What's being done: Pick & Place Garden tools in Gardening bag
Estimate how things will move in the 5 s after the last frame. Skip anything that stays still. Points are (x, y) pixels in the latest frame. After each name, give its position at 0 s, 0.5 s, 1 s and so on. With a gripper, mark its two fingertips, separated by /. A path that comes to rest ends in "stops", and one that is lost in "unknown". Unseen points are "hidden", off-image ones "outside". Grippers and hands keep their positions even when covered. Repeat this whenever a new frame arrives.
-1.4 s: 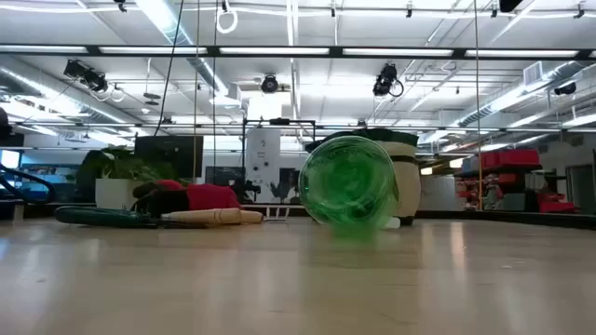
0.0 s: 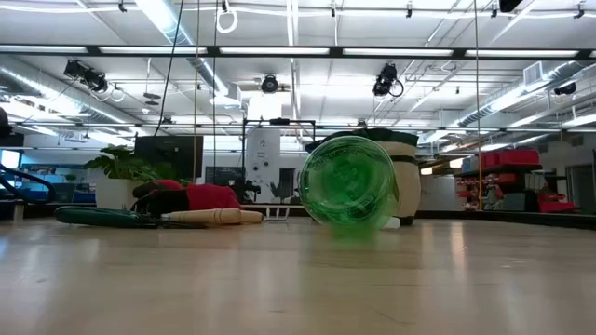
robot's left gripper: outside outside outside outside outside outside outside outside (199, 40)/(199, 38) (201, 76)/(200, 75) (227, 107)/(227, 105)
robot's right gripper: outside outside outside outside outside outside outside/(385, 2) outside/(361, 21) outside/(352, 14) stops

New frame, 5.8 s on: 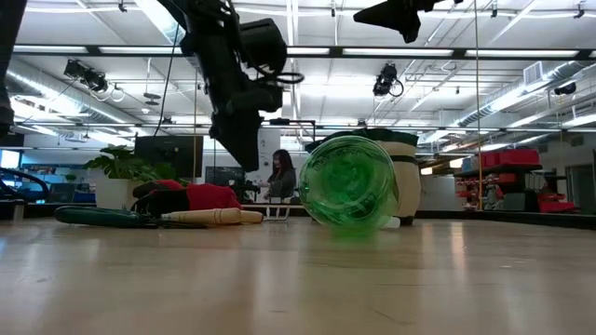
small wooden-handled hand rake: (249, 216) (249, 216) (249, 216) (250, 215) (256, 207) (271, 167) (291, 108) (304, 66) (311, 42) (310, 45) (313, 55)
robot's left gripper: (249, 171)/(254, 170) (254, 194)/(260, 193) (250, 209)/(256, 209) (247, 222)/(253, 222) (250, 221)/(253, 221) (288, 173)/(290, 172) (299, 79)/(301, 75) (310, 45)/(311, 40) (319, 39)/(320, 34) (309, 35)/(309, 31) (317, 57)/(319, 54)
robot's right gripper: outside/(353, 18) outside/(354, 22) outside/(355, 24) outside/(356, 25) outside/(356, 25) outside/(356, 25) (356, 10)/(358, 32) (358, 20)/(361, 40) stops

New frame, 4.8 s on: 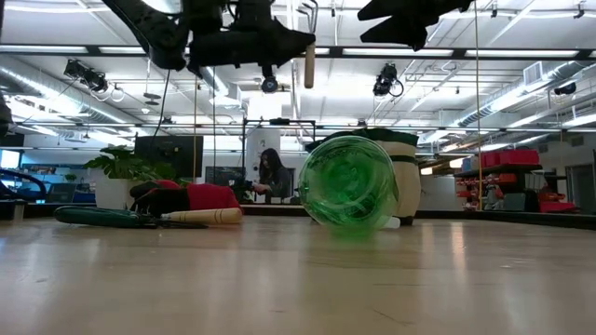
small wooden-handled hand rake: (310, 45) (317, 70) (325, 95) (328, 109) (328, 114) (330, 130) (336, 132) hidden hidden hidden hidden
robot's left gripper: (314, 43)/(315, 39) (324, 74)/(326, 71) (329, 97)/(331, 94) (330, 103)/(332, 100) (330, 111)/(332, 109) (332, 128)/(334, 127) (334, 136)/(336, 136) (332, 140)/(335, 140) (324, 108)/(326, 106) (277, 88)/(277, 82) (225, 68)/(220, 58)

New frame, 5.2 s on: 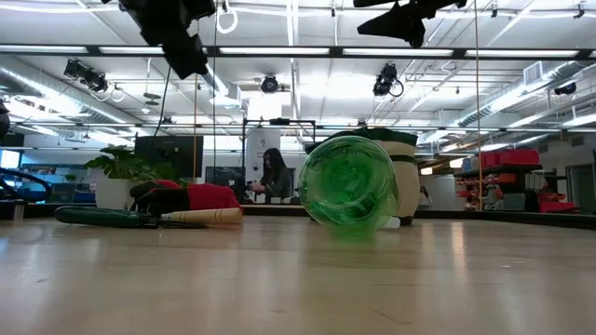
wooden-handled three-prong cultivator: (184, 217) (184, 217) (184, 217) (184, 217) (184, 217) (184, 217) (184, 217) (185, 217) (185, 218) (192, 178) (204, 116)
robot's left gripper: (205, 73)/(198, 62) (192, 72)/(184, 59) (177, 75)/(164, 64) (186, 136)/(174, 133) (206, 174)/(195, 176) (215, 202)/(205, 205) (219, 217)/(209, 221) (220, 219)/(216, 220) (222, 218)/(218, 220) (229, 187)/(226, 187) (241, 100)/(239, 97)
robot's right gripper: (353, 4)/(357, 29) (330, 4)/(333, 31) (326, 3)/(329, 31) (325, 0)/(328, 28) (325, 0)/(328, 27) (325, 1)/(328, 28) (325, 1)/(328, 28) (325, 1)/(328, 28) (325, 2)/(328, 28) (325, 7)/(329, 31) (325, 10)/(330, 32)

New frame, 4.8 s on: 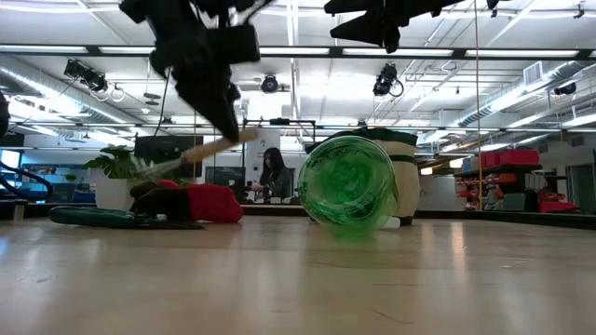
wooden-handled three-prong cultivator: (196, 154) (216, 57) (237, 9) (259, 3) (279, 4) (304, 4) (309, 4) (308, 4) (312, 6) (324, 21) (338, 50)
robot's left gripper: (238, 142)/(236, 140) (245, 27)/(244, 23) outside outside outside outside outside outside outside outside outside
robot's right gripper: (325, 10)/(331, 33) (324, 5)/(330, 28) outside/(327, 9) outside outside outside outside outside outside (319, 9)/(321, 12) (331, 49)/(334, 51)

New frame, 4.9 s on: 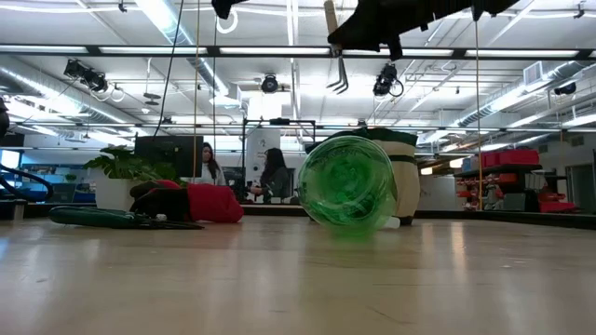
wooden-handled three-prong cultivator: (336, 46) (347, 67) (358, 89) (369, 111) (375, 119) (376, 121) (377, 124) (378, 124) hidden hidden hidden
robot's left gripper: outside (268, 5)/outside stops
robot's right gripper: (329, 42)/(331, 44) (338, 70)/(341, 71) (350, 94)/(352, 95) (360, 110)/(362, 111) (366, 118)/(368, 119) (369, 122)/(371, 123) (370, 124)/(372, 125) (370, 125)/(373, 127) (370, 125)/(374, 127) (364, 120)/(369, 122) (351, 96)/(353, 102)

